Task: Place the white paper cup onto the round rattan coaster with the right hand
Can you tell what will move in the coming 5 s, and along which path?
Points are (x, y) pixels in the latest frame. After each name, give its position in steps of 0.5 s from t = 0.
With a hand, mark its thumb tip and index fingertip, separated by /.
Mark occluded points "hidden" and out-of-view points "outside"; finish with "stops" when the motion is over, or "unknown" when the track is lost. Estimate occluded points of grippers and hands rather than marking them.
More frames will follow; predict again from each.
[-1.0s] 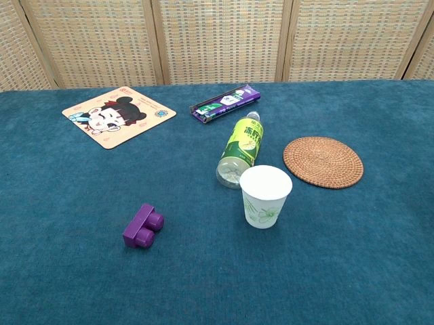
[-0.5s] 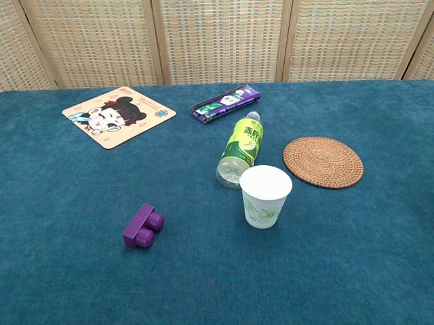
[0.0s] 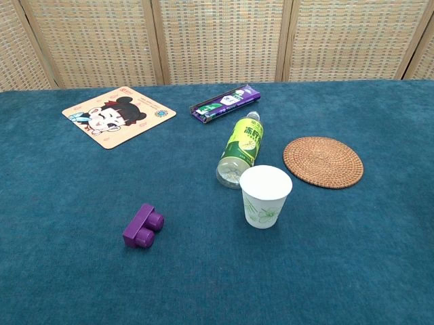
white paper cup with green floral print: (264, 196) (264, 196) (264, 196) (264, 196) (265, 196) (266, 198) (269, 201) (309, 160) (344, 143) (331, 134) (329, 135)
five-fingered robot hand: outside (433, 161)/(389, 81) (340, 192)/(294, 120) (285, 206)/(247, 143) (286, 215)/(250, 161) (288, 219)/(257, 172) (285, 219)/(262, 179) (324, 175)/(301, 137) (357, 156)/(338, 121) (342, 144)/(328, 114) (340, 142)/(328, 115)

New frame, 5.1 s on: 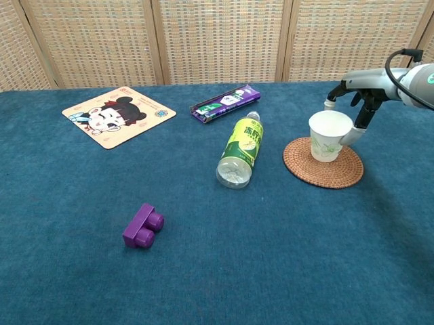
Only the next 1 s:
five-fingered robot hand: (340, 142)/(328, 115) (357, 146)/(331, 98) (416, 132)/(391, 66)

